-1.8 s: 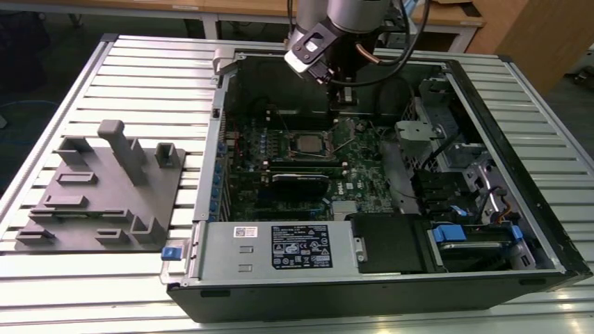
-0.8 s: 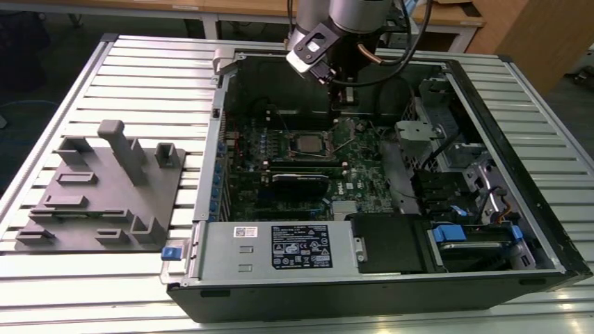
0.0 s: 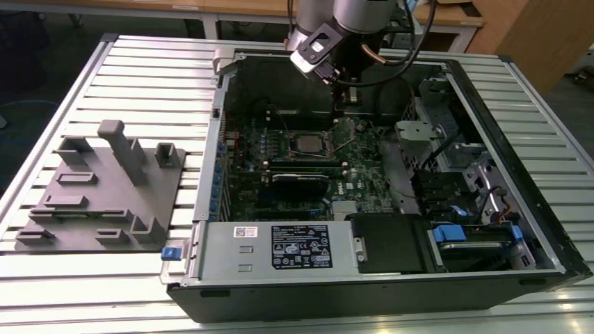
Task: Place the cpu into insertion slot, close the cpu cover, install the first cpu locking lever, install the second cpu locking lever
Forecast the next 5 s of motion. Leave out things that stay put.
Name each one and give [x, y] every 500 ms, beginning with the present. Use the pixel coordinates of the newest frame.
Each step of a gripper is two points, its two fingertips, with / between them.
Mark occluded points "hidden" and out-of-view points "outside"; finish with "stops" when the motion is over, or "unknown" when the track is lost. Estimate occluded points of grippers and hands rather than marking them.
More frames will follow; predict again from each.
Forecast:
gripper: [334, 124]/[334, 123] [335, 124]/[335, 123] [336, 124]/[336, 123] [336, 124]/[336, 123] [338, 124]/[338, 123] [342, 124]/[341, 124] [345, 124]/[345, 124] [347, 125]/[347, 125] [350, 126]/[350, 125] stops

